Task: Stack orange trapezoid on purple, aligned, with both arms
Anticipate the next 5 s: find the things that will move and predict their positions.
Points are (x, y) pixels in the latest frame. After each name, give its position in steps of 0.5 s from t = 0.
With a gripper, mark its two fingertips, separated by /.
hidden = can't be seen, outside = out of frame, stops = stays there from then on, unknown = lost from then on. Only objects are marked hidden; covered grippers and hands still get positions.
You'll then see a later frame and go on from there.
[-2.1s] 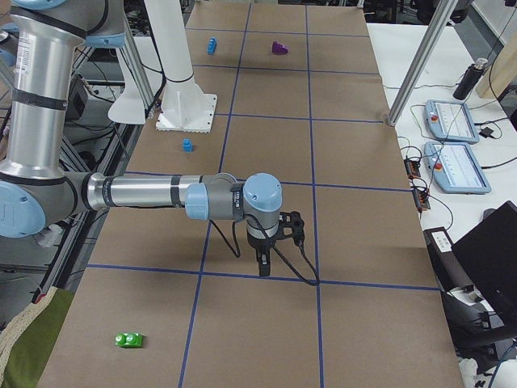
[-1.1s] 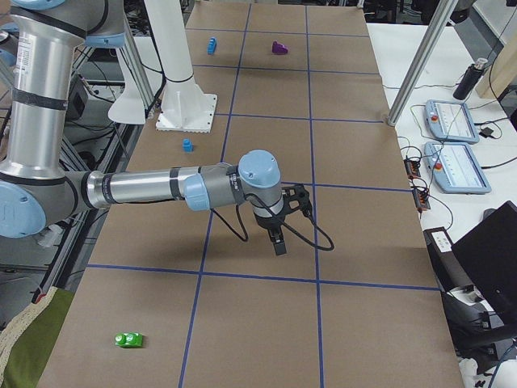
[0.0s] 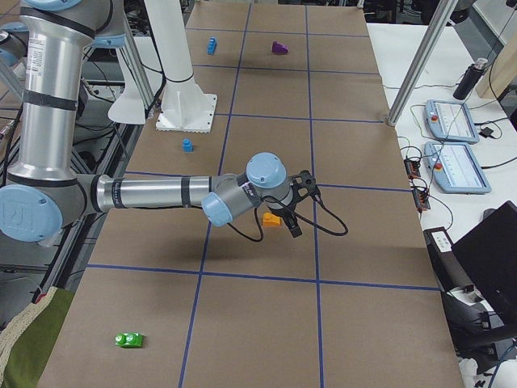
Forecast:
purple trapezoid block: (279, 48) (279, 48) (279, 48) (279, 48) (279, 48) (279, 48) (283, 52) (288, 62) (282, 90) (278, 109) (277, 114)
robot's left gripper: (291, 1)/(287, 6) (287, 20)/(284, 26) (283, 34)/(281, 42) (280, 42)/(277, 49) (277, 46)/(275, 53) (277, 49)/(276, 52) (278, 50)/(277, 52) (284, 59)/(284, 62) (275, 91)/(275, 95) (273, 108)/(273, 113) (273, 112)/(272, 117)

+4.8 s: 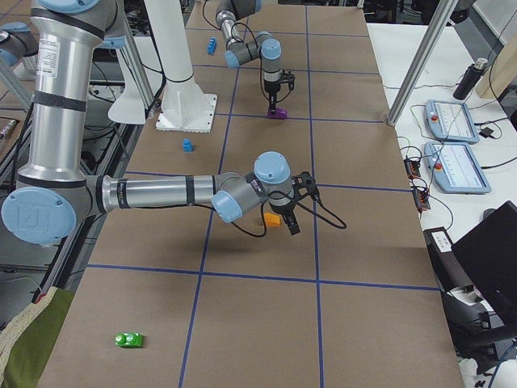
orange trapezoid block: (271, 220) (271, 220) (271, 220) (271, 220) (271, 220) (271, 220) (271, 220) (271, 220) (271, 220) (271, 220) (276, 195)
robot's left gripper: (273, 112)/(272, 116) (273, 112)/(272, 117) (273, 113)/(272, 117) (272, 113)/(272, 117) (273, 110)/(272, 118) (278, 91)/(275, 101) (283, 49)/(276, 58) (289, 36)/(281, 45) stops
robot's right gripper: (283, 207)/(294, 230) (283, 207)/(294, 229) (283, 207)/(294, 229) (283, 207)/(294, 229) (283, 207)/(293, 229) (282, 206)/(291, 229) (274, 202)/(279, 225) (270, 205)/(272, 225) (271, 208)/(273, 225) (269, 213)/(270, 227) (269, 208)/(269, 215)

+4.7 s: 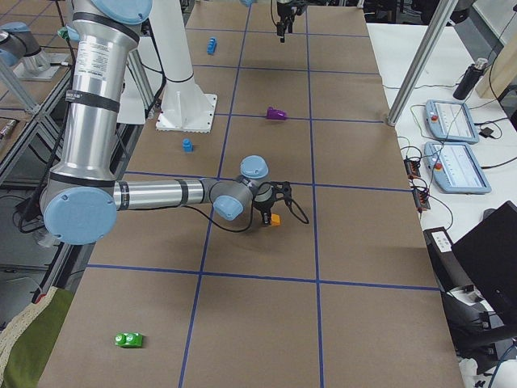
orange trapezoid block: (271, 220) (278, 184) (285, 147) (284, 122) (276, 108) (273, 103) (274, 105) stops
robot's left gripper: (289, 37)/(282, 45) (287, 36)/(281, 44) (289, 23)/(284, 31) (289, 6)/(283, 13) stops
robot's right gripper: (268, 214)/(269, 225) (271, 199)/(272, 206) (287, 155)/(287, 161) (279, 115)/(279, 120) (271, 102)/(270, 107) (272, 100)/(272, 105) (272, 104)/(272, 109) (271, 104)/(271, 109) stops

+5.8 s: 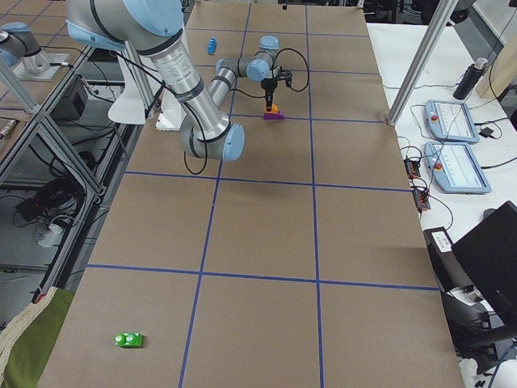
robot's left gripper: (289, 6)/(284, 14) (289, 6)/(284, 14) (289, 6)/(284, 14) (290, 7)/(284, 14) (289, 8)/(284, 15) outside/(287, 7) outside outside outside stops
robot's right gripper: (268, 107)/(268, 112) (268, 108)/(268, 112) (268, 106)/(268, 114) (271, 97)/(272, 109) (284, 98)/(286, 112) (300, 134)/(307, 150) (299, 186)/(309, 208) (275, 244)/(282, 273) (254, 267)/(259, 297) (266, 255)/(271, 285) (273, 242)/(276, 271)

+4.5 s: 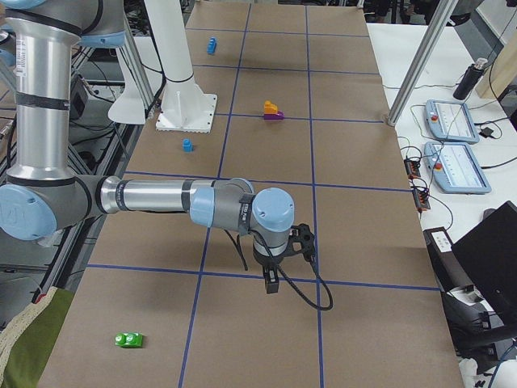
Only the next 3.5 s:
robot's right gripper: (266, 254)/(271, 284) (273, 242)/(276, 271) stops

